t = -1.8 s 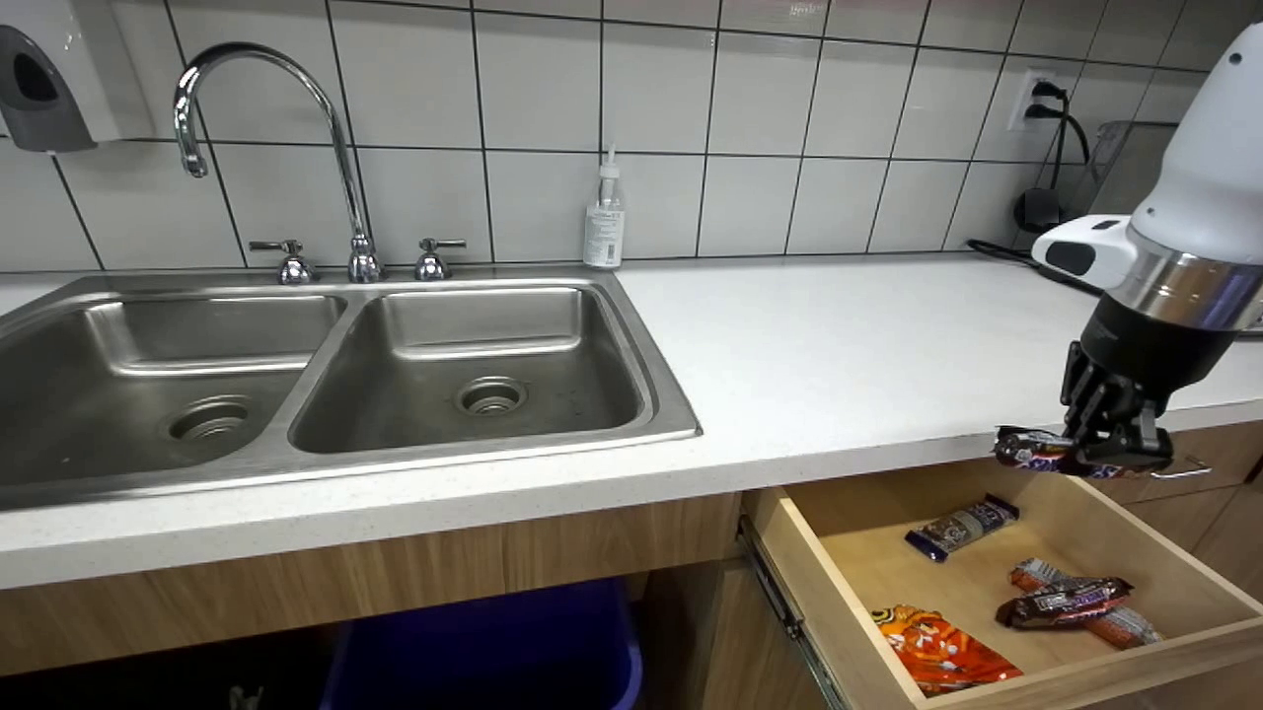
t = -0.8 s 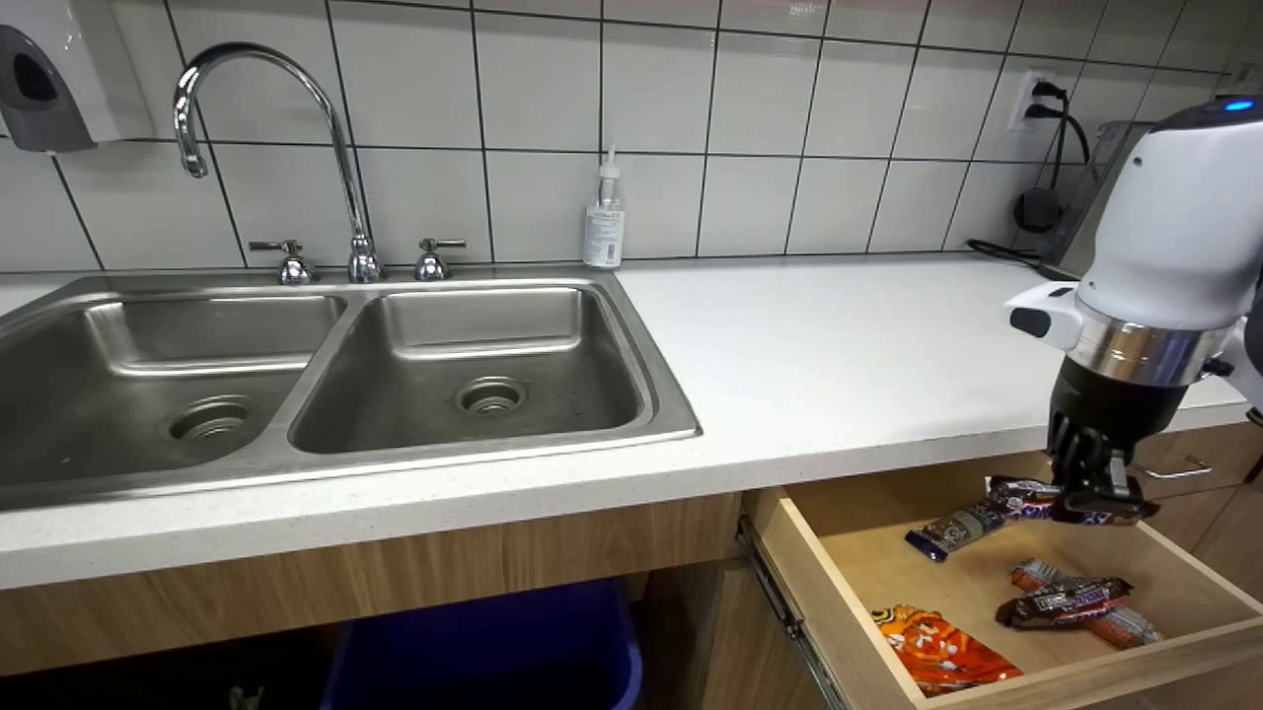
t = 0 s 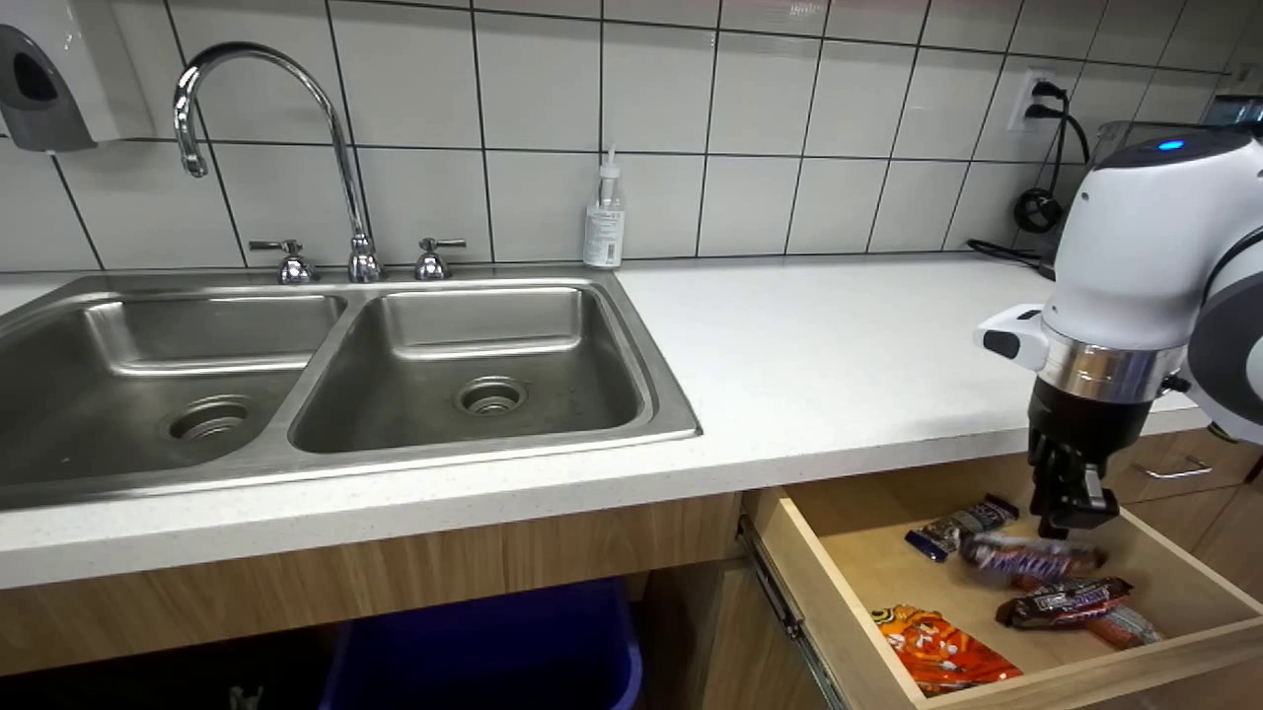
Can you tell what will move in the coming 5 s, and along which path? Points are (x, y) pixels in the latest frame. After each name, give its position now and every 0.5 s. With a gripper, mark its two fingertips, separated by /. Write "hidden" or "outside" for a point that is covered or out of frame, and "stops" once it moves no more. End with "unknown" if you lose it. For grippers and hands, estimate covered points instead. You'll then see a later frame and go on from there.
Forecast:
brown Snickers candy bar: (1032, 556) (1004, 550) (975, 544) stops
gripper: (1040, 515)/(1049, 534) (1031, 490)/(1060, 548) (1038, 479)/(1069, 548) (1085, 475)/(1104, 544) (1119, 503)/(1134, 572) (1143, 526)/(1150, 595) (1168, 564)/(1162, 635) (1207, 622)/(1180, 694) (1257, 678)/outside outside outside

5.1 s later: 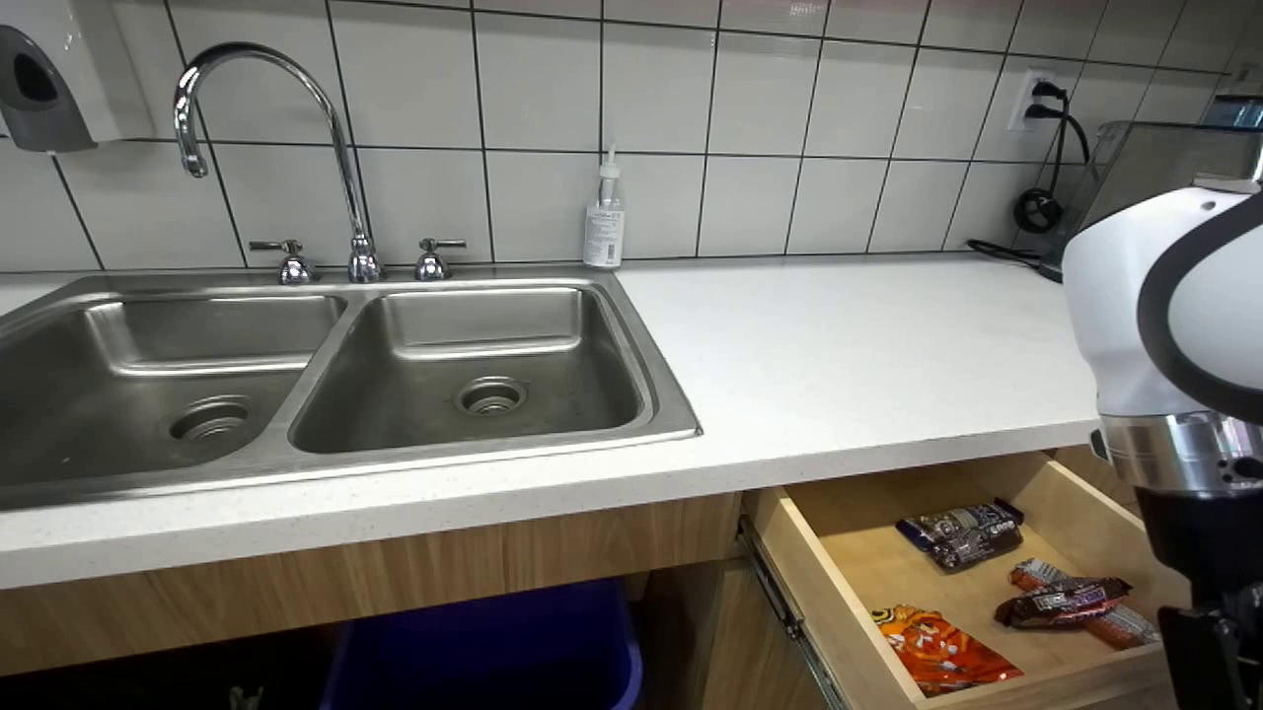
brown Snickers candy bar: (975, 544) (975, 544) (975, 544) (975, 544) (973, 542) (966, 533) (955, 523) (944, 511) (933, 497) (921, 485) hidden
wooden drawer with metal handle: (1006, 596) (1006, 596) (1006, 596) (1006, 596) (1002, 592) (993, 584) (981, 574) (969, 563) (955, 550) (942, 538) (930, 528)
gripper: outside outside outside outside (1261, 663)/outside (1245, 647)/(1201, 704) (1220, 627)/(1171, 679) (1190, 603)/(1138, 651) (1159, 581)/(1107, 626) (1125, 556)/(1074, 599) (1102, 540)/(1054, 584)

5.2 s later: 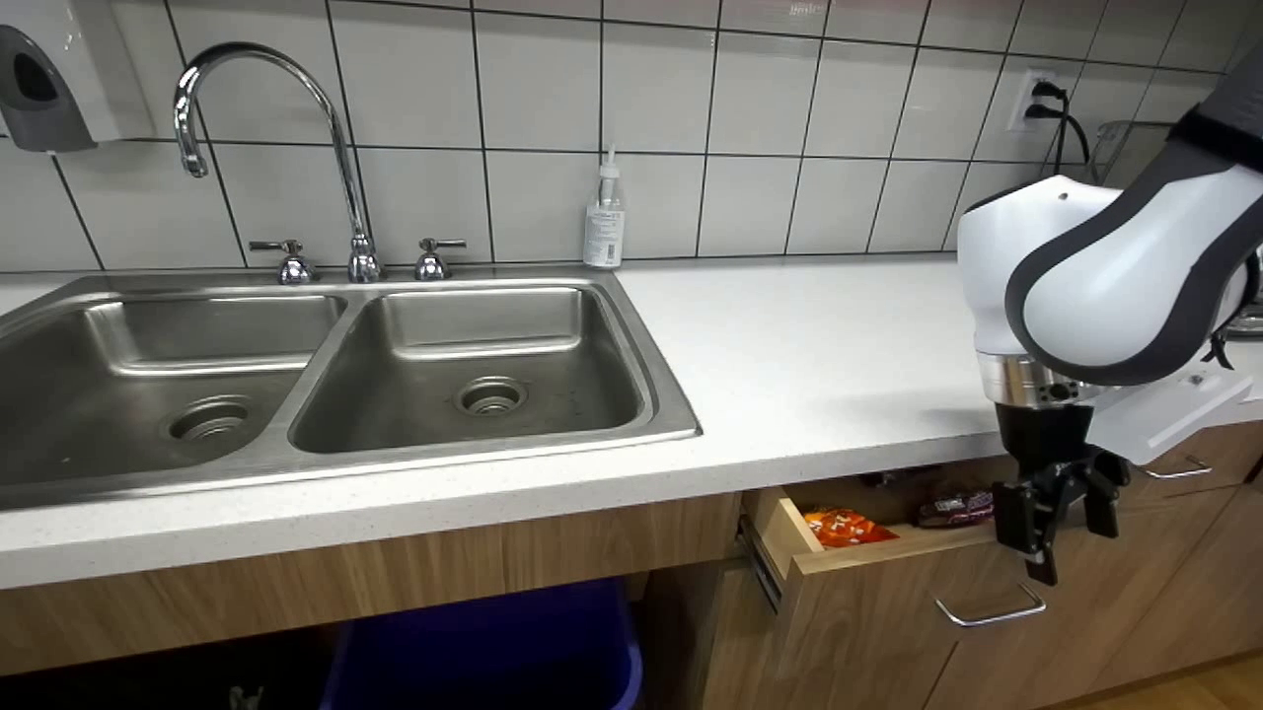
wooden drawer with metal handle: (926, 525) (920, 519) (916, 516) (916, 515) (916, 515) (916, 515) (916, 515) (916, 515) (913, 512) (907, 508) (900, 501)
gripper: (1096, 535)/(1047, 580) (1088, 533)/(1037, 575) (1083, 533)/(1032, 574) (1071, 541)/(1028, 581) (1093, 552)/(1055, 592) (1105, 557)/(1067, 600) (1090, 543)/(1045, 587) (1077, 545)/(1022, 585) (1077, 542)/(1014, 578) (1069, 529)/(1004, 563) (1056, 509)/(991, 544)

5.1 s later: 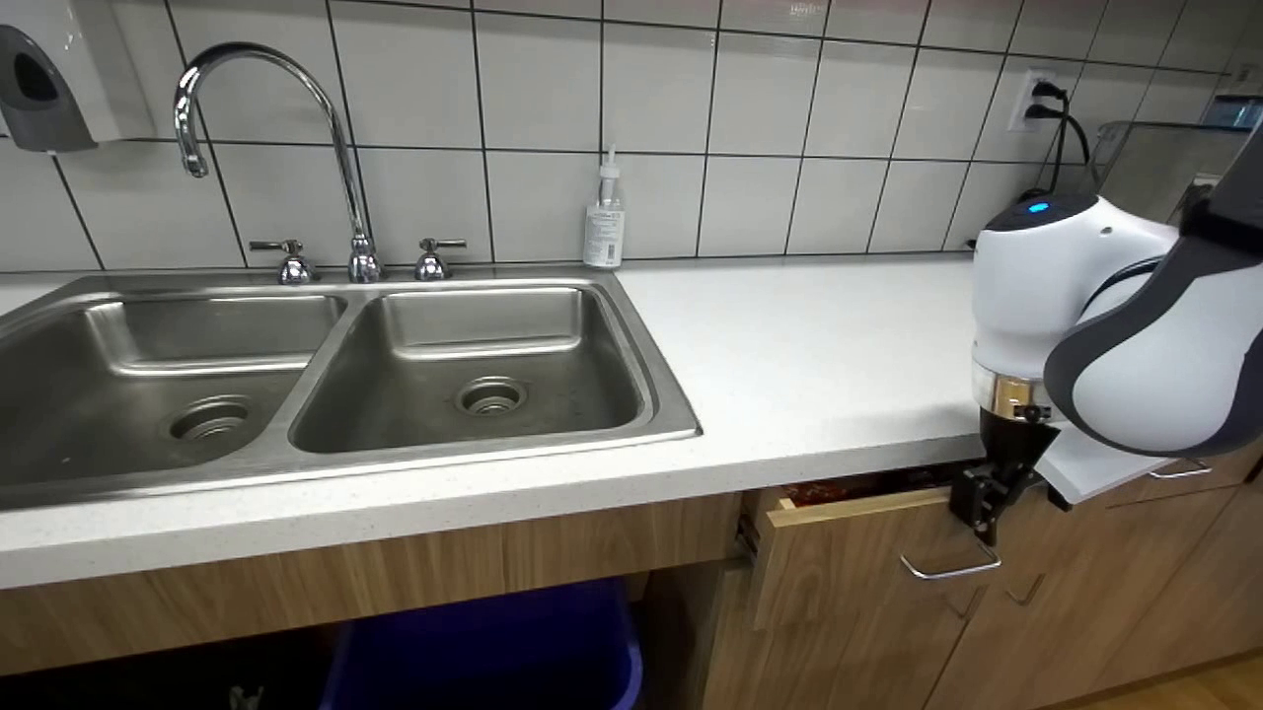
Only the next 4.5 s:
gripper: (1053, 504)/(988, 540) (1045, 494)/(980, 530) (1041, 491)/(975, 525) (1036, 481)/(969, 512) (1032, 477)/(965, 508) (1021, 476)/(964, 513) (1047, 470)/(995, 509) (1051, 443)/(998, 480) (1038, 415)/(983, 449) (1029, 401)/(975, 435)

